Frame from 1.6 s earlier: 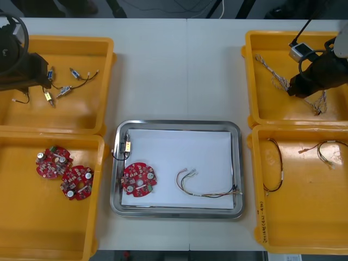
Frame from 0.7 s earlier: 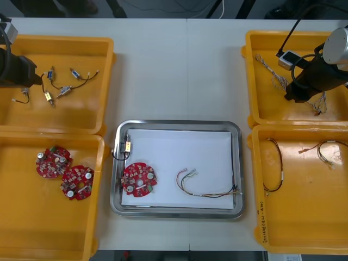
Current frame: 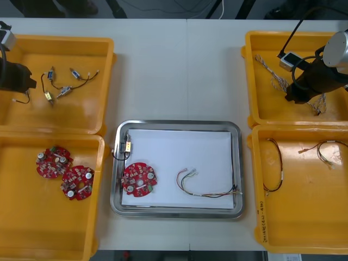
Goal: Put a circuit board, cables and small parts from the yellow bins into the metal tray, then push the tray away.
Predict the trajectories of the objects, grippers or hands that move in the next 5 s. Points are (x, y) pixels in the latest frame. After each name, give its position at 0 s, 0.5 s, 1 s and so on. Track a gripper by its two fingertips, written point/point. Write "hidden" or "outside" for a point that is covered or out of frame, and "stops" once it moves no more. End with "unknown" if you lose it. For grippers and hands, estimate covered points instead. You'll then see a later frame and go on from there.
twisted black and white cable: (298, 95) (303, 93) (308, 90) (316, 82) (328, 65) (309, 70) (266, 104) (241, 126) (220, 142) hidden hidden
small solenoid with black lead: (24, 93) (24, 92) (24, 91) (24, 91) (24, 90) (25, 91) (29, 95) (31, 97) (33, 98) stops
left gripper: (35, 87)/(23, 92) (33, 92)/(21, 97) (30, 97)/(19, 102) (29, 100)/(18, 105) (28, 100)/(18, 105) (30, 100)/(21, 106) (34, 102)/(26, 108) (38, 104)/(31, 109) (42, 107)/(36, 110) (36, 100)/(31, 104) (30, 92)/(27, 97)
right gripper: (287, 98)/(294, 91) (295, 95)/(301, 90) (303, 92)/(307, 88) (313, 83)/(316, 80) (325, 65)/(328, 63) (304, 73)/(307, 70) (265, 109)/(266, 105) (240, 129)/(241, 125) (219, 144)/(219, 140) (209, 147)/(209, 144) (199, 151)/(199, 147)

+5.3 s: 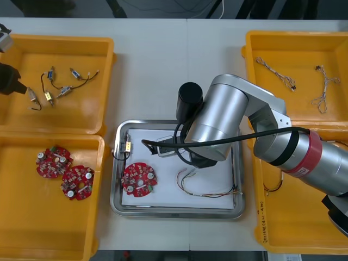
small solenoid with black lead: (34, 98) (34, 98) (34, 98) (34, 99) (33, 99) (31, 100) (27, 100) (21, 100) (27, 93) (55, 88) (84, 82)
left gripper: (27, 88)/(24, 94) (27, 87)/(25, 93) (28, 86)/(25, 92) (29, 86)/(26, 92) (33, 92)/(28, 97) (36, 96)/(29, 101) (32, 97)/(25, 101) (27, 97)/(20, 100) (33, 90)/(25, 93) (61, 85)/(54, 88) (89, 79)/(82, 82)
right gripper: (194, 153)/(194, 149) (193, 154)/(193, 146) (192, 154)/(192, 144) (195, 151)/(196, 138) (216, 132)/(221, 119) (241, 116)/(248, 104) (280, 116)/(286, 103) (314, 117)/(320, 104) (324, 125)/(332, 111) (326, 133)/(333, 119) (327, 141)/(334, 126)

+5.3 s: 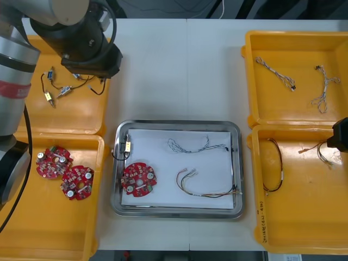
small solenoid with black lead: (101, 79) (123, 95) (132, 124) (140, 146) (143, 147) stops
left gripper: (106, 76)/(99, 79) (126, 92)/(120, 93) (136, 120)/(130, 121) (145, 143)/(138, 143) (148, 144)/(140, 144) (150, 142)/(138, 143) (144, 126)/(123, 129) (120, 93)/(97, 98) (83, 87)/(60, 94) (53, 92)/(29, 98) (44, 115)/(20, 121)
right gripper: (328, 146)/(334, 131) (326, 146)/(333, 131) (325, 146)/(332, 131) (324, 146)/(331, 131) (323, 145)/(331, 131) (323, 145)/(330, 130) (322, 146)/(330, 131) (316, 145)/(325, 130) (286, 142)/(296, 126) (246, 143)/(254, 129) (211, 163)/(216, 148)

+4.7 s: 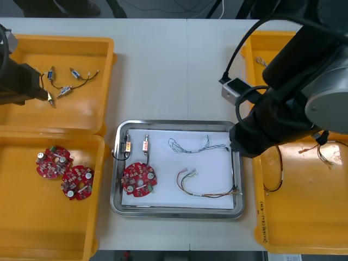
left gripper: (47, 99)/(22, 104) (42, 123)/(18, 129) (36, 137)/(13, 142) (32, 146)/(10, 151) (30, 148)/(8, 154) stops
right gripper: (231, 148)/(238, 134) (201, 172)/(205, 156) (186, 190)/(188, 175) (179, 202)/(180, 187) (179, 208)/(181, 194) (181, 215)/(181, 201) (178, 218)/(179, 205) (176, 219)/(177, 207) (176, 217)/(177, 211) (176, 216)/(177, 213) (175, 209)/(176, 205)

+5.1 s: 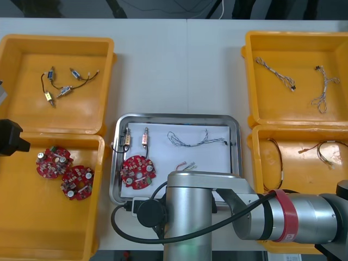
twisted black and white cable: (197, 140) (196, 133) (197, 116) (195, 105) (194, 93) (196, 83) (198, 73) (199, 66) (196, 61) (192, 58) (193, 53)
small solenoid with black lead: (145, 141) (144, 134) (147, 120) (146, 108) (146, 96) (149, 85) (151, 74) (153, 66) (150, 62) (146, 59) (148, 55)
metal tray with white liner: (176, 161) (175, 153) (178, 136) (177, 123) (176, 111) (177, 99) (179, 88) (179, 79) (177, 75) (174, 72) (175, 66)
round red circuit board: (138, 172) (137, 165) (141, 150) (141, 137) (141, 124) (142, 112) (145, 99) (146, 90) (143, 87) (140, 84) (142, 79)
multicoloured cable: (203, 179) (202, 172) (205, 153) (203, 140) (202, 127) (203, 115) (204, 105) (204, 97) (201, 92) (197, 88) (199, 83)
small solenoid with black lead: (125, 142) (124, 135) (126, 121) (126, 109) (126, 98) (128, 86) (131, 74) (133, 65) (131, 62) (127, 60) (129, 55)
right gripper: (175, 208)/(176, 204) (175, 199)/(176, 195) (179, 181)/(180, 177) (178, 167)/(178, 163) (177, 152)/(177, 148) (177, 138)/(178, 134) (178, 125)/(178, 122) (178, 116)/(179, 112) (177, 112)/(177, 108) (174, 108)/(175, 105) (176, 103)/(177, 99)

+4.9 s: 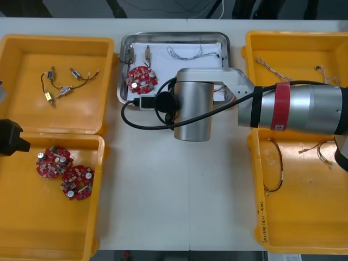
round red circuit board: (141, 80) (143, 75) stops
right gripper: (176, 104)/(177, 100) (177, 99)/(178, 95) (177, 98)/(178, 89) (179, 101)/(182, 89) (183, 105)/(187, 93) (186, 109)/(192, 96) (216, 116)/(224, 102) (264, 123)/(272, 109) (311, 131)/(321, 115) (325, 144)/(333, 129) (327, 148)/(335, 132)

